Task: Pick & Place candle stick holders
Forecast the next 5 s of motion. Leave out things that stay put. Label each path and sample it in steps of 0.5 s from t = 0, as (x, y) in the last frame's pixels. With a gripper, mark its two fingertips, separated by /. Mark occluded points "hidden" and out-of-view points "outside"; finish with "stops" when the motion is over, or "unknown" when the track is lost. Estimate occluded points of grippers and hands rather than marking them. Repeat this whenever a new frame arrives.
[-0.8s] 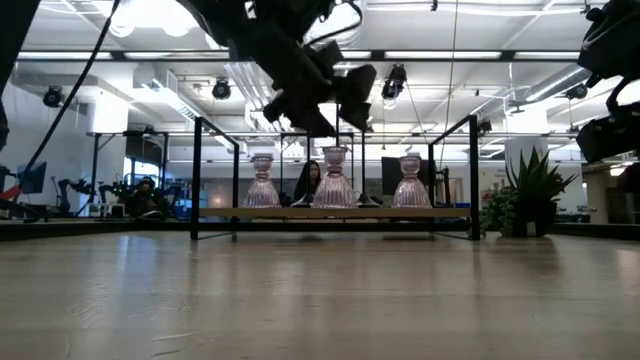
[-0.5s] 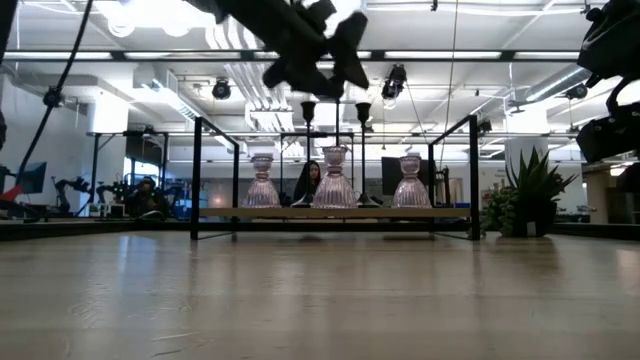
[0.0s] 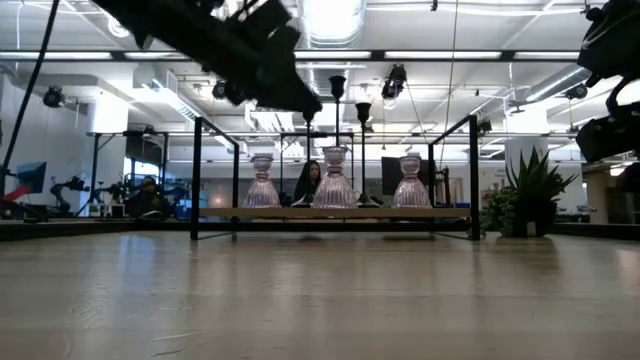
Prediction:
robot's left gripper: (311, 100)/(316, 98) (303, 137)/(304, 137) (315, 139)/(315, 139) (324, 149)/(324, 149) (328, 157)/(328, 156) (331, 152)/(331, 152) (336, 148)/(336, 148) (319, 72)/(319, 72) (199, 9)/(199, 9) (146, 39)/(146, 39) (147, 93)/(147, 93)

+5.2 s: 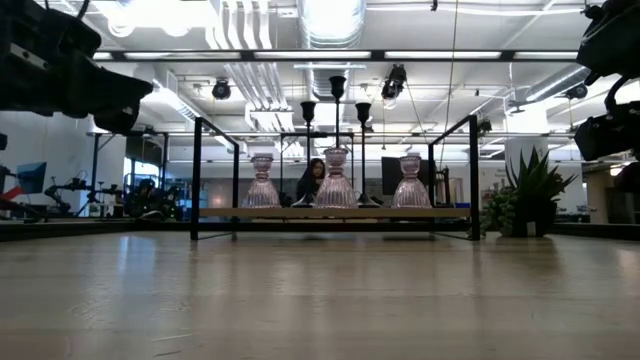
robot's right gripper: outside outside outside outside outside (509, 16)/(508, 16) (509, 65)/(509, 65) (512, 83)/(512, 83) stops

